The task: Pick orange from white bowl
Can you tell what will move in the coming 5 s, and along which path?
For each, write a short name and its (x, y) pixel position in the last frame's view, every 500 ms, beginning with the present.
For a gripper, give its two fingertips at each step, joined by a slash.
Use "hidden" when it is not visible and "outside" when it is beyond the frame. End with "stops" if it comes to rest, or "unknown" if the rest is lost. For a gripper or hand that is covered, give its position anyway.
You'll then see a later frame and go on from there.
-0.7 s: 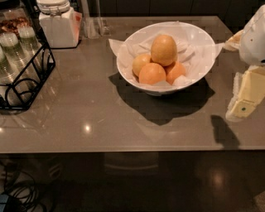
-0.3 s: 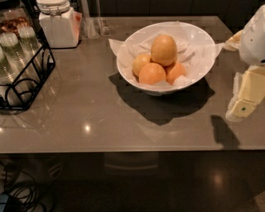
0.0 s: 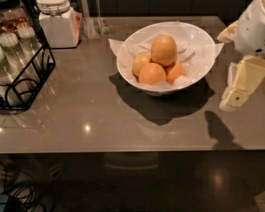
white robot gripper with cream fingers: (226, 108)/(218, 38) (218, 98)/(211, 32) (205, 84)/(195, 24) (192, 74)/(179, 18) (185, 71)/(172, 19) (178, 69)/(166, 20) (173, 71)/(163, 26) (168, 71)/(160, 34) (166, 70)/(159, 37) (165, 69)/(160, 39) (164, 68)/(160, 39)

